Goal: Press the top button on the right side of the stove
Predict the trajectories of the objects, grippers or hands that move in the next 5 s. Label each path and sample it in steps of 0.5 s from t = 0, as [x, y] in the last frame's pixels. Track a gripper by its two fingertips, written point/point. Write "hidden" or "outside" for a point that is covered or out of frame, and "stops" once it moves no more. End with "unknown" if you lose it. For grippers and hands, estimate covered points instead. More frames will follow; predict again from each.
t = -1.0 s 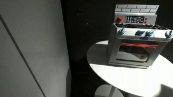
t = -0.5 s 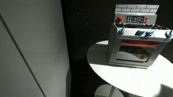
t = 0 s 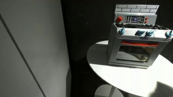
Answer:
black robot gripper: outside outside outside outside outside outside [170, 20]/[172, 21] [162, 20]/[172, 21] [153, 19]/[167, 21] [149, 18]/[162, 19] [147, 19]/[161, 19]

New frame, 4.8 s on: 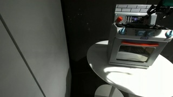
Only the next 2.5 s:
black robot gripper: [147, 19]/[161, 20] [147, 19]/[162, 19] [147, 18]/[162, 18] [148, 19]/[162, 19] [157, 18]/[168, 19] [163, 17]/[172, 18]

